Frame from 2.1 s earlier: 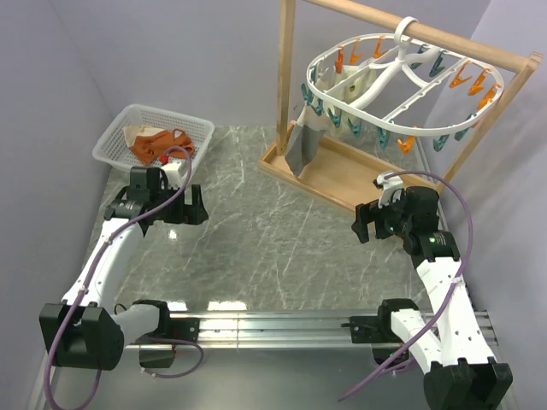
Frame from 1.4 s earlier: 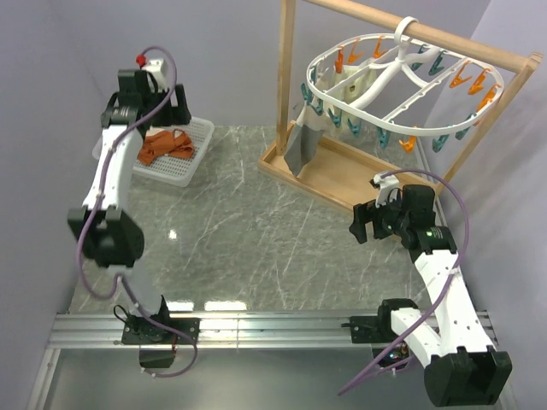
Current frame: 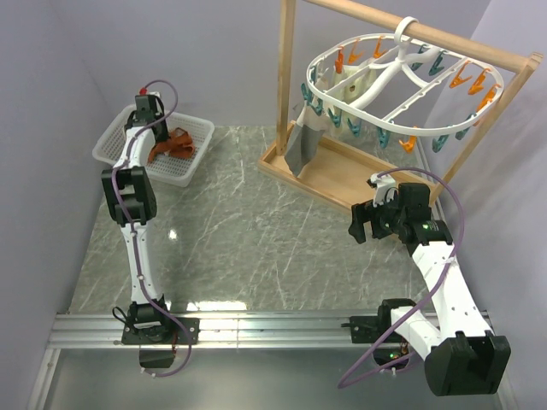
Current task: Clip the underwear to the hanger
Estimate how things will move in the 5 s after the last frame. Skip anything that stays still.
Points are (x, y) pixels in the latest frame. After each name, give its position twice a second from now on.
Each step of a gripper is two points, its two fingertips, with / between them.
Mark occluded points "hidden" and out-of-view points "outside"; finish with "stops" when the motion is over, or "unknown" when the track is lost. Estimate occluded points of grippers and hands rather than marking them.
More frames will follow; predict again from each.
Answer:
orange underwear with cream waistband: (162, 143) (166, 105) (207, 135) (247, 209) (253, 256) (259, 268) (258, 266) (258, 266) (259, 266) (262, 265) (268, 260)
robot's left gripper: (163, 139)/(163, 139) (148, 68)/(148, 68) (209, 108)/(209, 108) (241, 195)/(241, 195) (263, 274)/(263, 274) (256, 200)/(265, 225) (136, 181)/(166, 179) (151, 200)/(177, 195) (150, 200)/(176, 195) (165, 199)/(186, 196) (233, 220)/(242, 224)
robot's right gripper: (350, 230)/(374, 220) (349, 227)/(374, 217) (348, 225)/(372, 215) (346, 222)/(369, 211) (337, 222)/(356, 211) (321, 222)/(333, 212) (242, 244)/(249, 230) (213, 267)/(220, 255) (219, 259)/(220, 257) (239, 227)/(239, 227) (317, 259)/(317, 259)

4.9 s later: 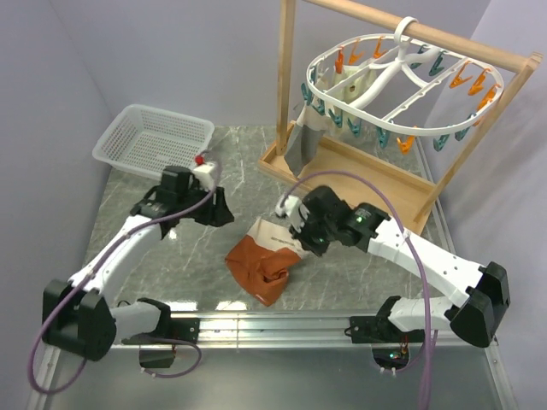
orange underwear with cream waistband: (266, 259) (275, 262) (278, 263) (271, 239) (256, 219) (249, 242) (249, 252) (250, 252) (249, 254) (253, 253) (256, 251)
robot's left gripper: (221, 214)/(233, 218) (262, 219)/(269, 222) (284, 223)/(285, 223) (246, 191)/(246, 191) (197, 182)/(197, 182) (186, 203)/(186, 203) (207, 209)/(208, 209) (204, 194)/(221, 202) (208, 235)/(222, 243) (222, 219)/(236, 226) (223, 151)/(242, 169)
robot's right gripper: (304, 247)/(304, 247) (325, 260)/(325, 260) (327, 258)/(327, 258) (323, 240)/(323, 240) (313, 204)/(313, 204) (305, 222)/(305, 222) (292, 221)/(293, 220) (292, 218)/(301, 211) (284, 260)/(289, 253) (289, 271)/(292, 264) (294, 235)/(302, 219)

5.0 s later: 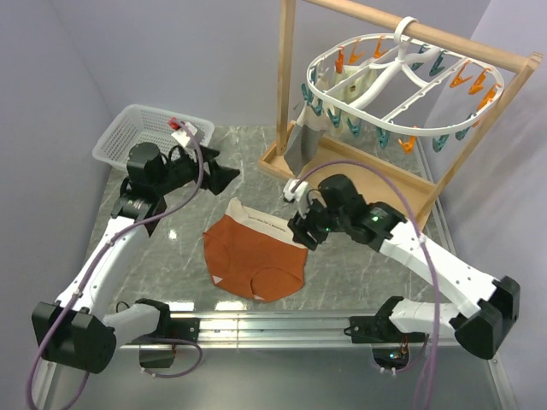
pale yellow underwear: (350, 92) (350, 92) (350, 92) (350, 92) (350, 92) (351, 91) (343, 91) (338, 87) stops
robot's left gripper: (220, 154)/(239, 171) (283, 135)/(297, 157) (306, 114)/(319, 133) (317, 106)/(327, 120) (319, 109)/(326, 119) (324, 105)/(327, 109) (317, 108)/(320, 112) (318, 113)/(320, 117) (318, 115)/(320, 119) (319, 118)/(321, 122) (319, 119)/(321, 124)
robot's right gripper: (294, 239)/(302, 223) (311, 184)/(331, 163) (342, 147)/(369, 136) (340, 140)/(365, 132) (328, 138)/(353, 132) (329, 136)/(353, 130) (315, 129)/(336, 127) (311, 109)/(331, 109) (307, 109)/(326, 110) (306, 110)/(318, 111) (313, 106)/(313, 106)

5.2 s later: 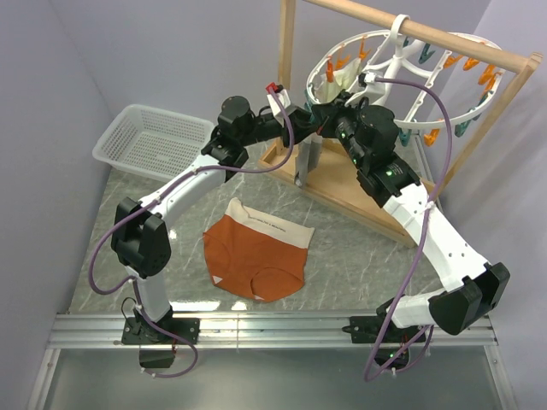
white oval clip hanger: (404, 78) (403, 77) (403, 75) (405, 73) (393, 68) (378, 62) (383, 61) (387, 63) (384, 66) stops
grey underwear: (309, 149) (307, 149) (310, 149) (310, 149) (300, 151) (287, 155) (293, 155) (297, 152) (293, 148) stops
pale yellow underwear: (340, 88) (337, 86) (337, 84) (340, 83) (327, 82) (310, 81) (317, 82) (322, 81) stops
robot's left gripper: (319, 118)/(322, 127) (321, 117)/(322, 118) (322, 118)/(324, 121) (324, 117)/(325, 120) (322, 121)/(323, 124) (321, 118)/(322, 122) (320, 118)/(321, 121) (311, 133)/(316, 150) (312, 118)/(319, 135) (314, 124)/(325, 139) (314, 112)/(325, 125)
robot's right gripper: (315, 105)/(315, 105) (315, 104)/(315, 104) (310, 100)/(322, 105) (319, 106)/(332, 111) (317, 118)/(333, 123) (312, 116)/(328, 118) (314, 114)/(320, 115) (319, 110)/(319, 110) stops

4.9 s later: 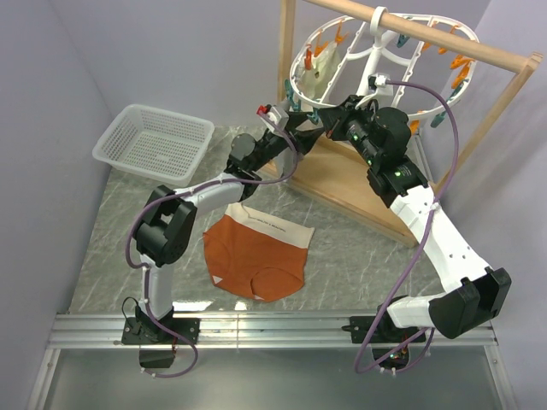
white oval clip hanger: (384, 66) (384, 64) (375, 60) (375, 60) (385, 57) (387, 56) (384, 56) stops
pale yellow underwear: (319, 78) (320, 76) (313, 73) (310, 74) (316, 77) (322, 78) (316, 77) (312, 76) stops
robot's left gripper: (313, 114)/(325, 128) (319, 113)/(323, 116) (321, 115)/(324, 119) (323, 118)/(326, 122) (322, 119)/(326, 125) (323, 121)/(327, 127) stops
robot's right gripper: (321, 109)/(321, 109) (316, 114)/(323, 114) (312, 119)/(325, 117) (309, 119)/(323, 116) (314, 113)/(314, 113) (314, 112)/(314, 112) (305, 117)/(319, 114) (307, 117)/(321, 116) (311, 119)/(327, 119) (316, 120)/(332, 119) (317, 120)/(334, 120)

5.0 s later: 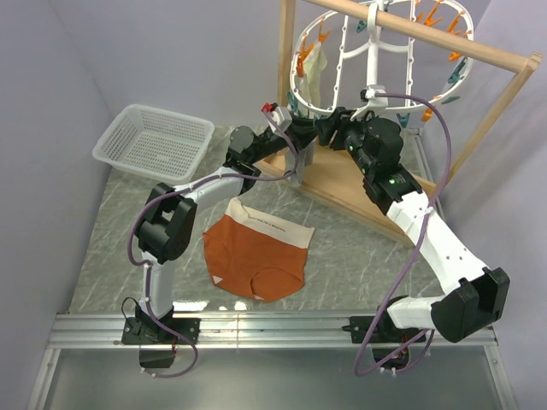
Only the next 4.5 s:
robot's left gripper: (324, 124)/(326, 128) (325, 125)/(327, 129) (324, 124)/(325, 128) (313, 128)/(320, 147) (313, 116)/(321, 131) (320, 120)/(321, 122) (319, 117)/(321, 120) (295, 137)/(305, 155) (226, 187)/(244, 192) (218, 214)/(237, 217)
robot's right gripper: (316, 120)/(333, 120) (311, 119)/(327, 118) (313, 116)/(321, 116) (312, 116)/(319, 115) (311, 114)/(317, 114) stops

